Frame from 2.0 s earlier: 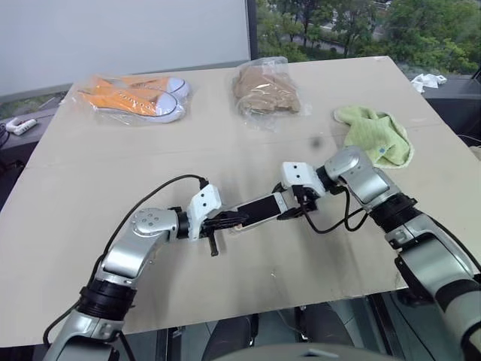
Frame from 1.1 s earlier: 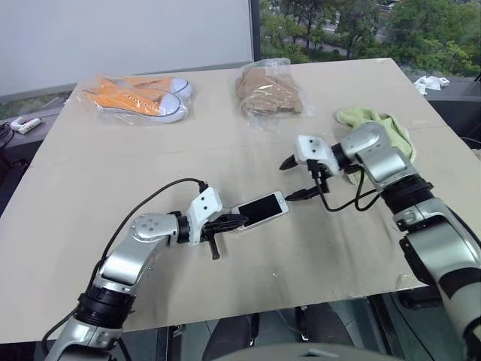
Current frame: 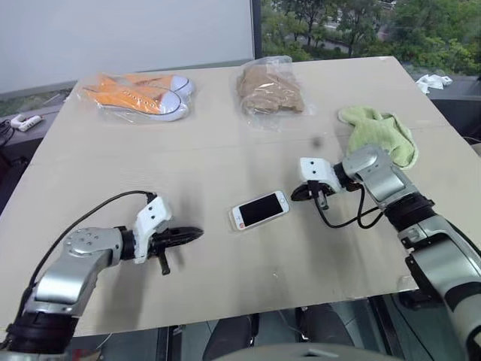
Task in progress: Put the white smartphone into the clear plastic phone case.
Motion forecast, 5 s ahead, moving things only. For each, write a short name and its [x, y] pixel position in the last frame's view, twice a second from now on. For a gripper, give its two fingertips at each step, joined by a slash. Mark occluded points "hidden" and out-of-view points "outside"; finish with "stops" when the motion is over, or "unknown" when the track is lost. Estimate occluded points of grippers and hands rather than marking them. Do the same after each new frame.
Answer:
white smartphone: [260, 210] [262, 209] [265, 209] stops
clear plastic phone case: [259, 212] [260, 211] [264, 210] [267, 210] stops
left gripper: [203, 230]/[204, 232] [228, 217]/[228, 220] [234, 214]/[235, 216] [238, 212]/[238, 214] [241, 209]/[242, 211] [237, 207]/[238, 209] [252, 201]/[252, 203] [260, 203]/[261, 205] [260, 205]/[261, 207] [260, 207]/[261, 209] [258, 209]/[258, 211]
right gripper: [291, 196]/[292, 199] [288, 198]/[289, 201] [291, 199]/[292, 202] [293, 200]/[294, 203] [295, 200]/[296, 203] [298, 198]/[298, 200] [295, 176]/[295, 178] [287, 185]/[287, 188] [288, 190]/[288, 193] [288, 196]/[288, 199] [286, 197]/[286, 200]

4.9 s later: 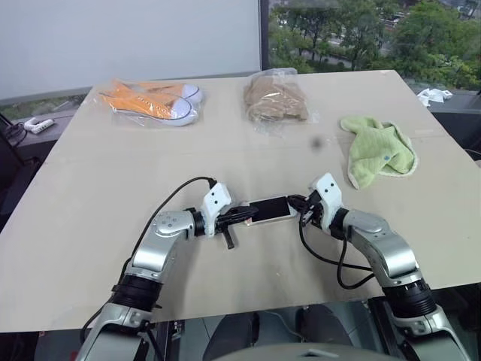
right gripper: [286, 197]/[286, 200] [284, 199]/[284, 202] [282, 200]/[282, 203] [283, 208]/[283, 211] [284, 213]/[284, 216] [283, 214]/[283, 217] [285, 214]/[285, 217] [288, 216]/[288, 218] [295, 219]/[295, 222] [296, 221]/[297, 223] [297, 227]/[298, 229]

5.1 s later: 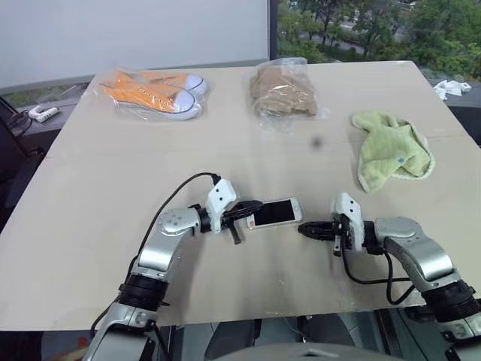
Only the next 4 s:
left gripper: [262, 202]/[263, 205] [250, 200]/[255, 210] [233, 197]/[243, 216] [216, 195]/[232, 222] [218, 196]/[234, 224] [220, 196]/[236, 225] [222, 196]/[238, 225] stops
right gripper: [298, 228]/[298, 230] [297, 215]/[297, 217] [295, 208]/[295, 211] [294, 201]/[294, 204] [293, 208]/[293, 211] [293, 210]/[293, 213] [292, 206]/[292, 209] [289, 199]/[289, 202] [288, 202]/[288, 205]

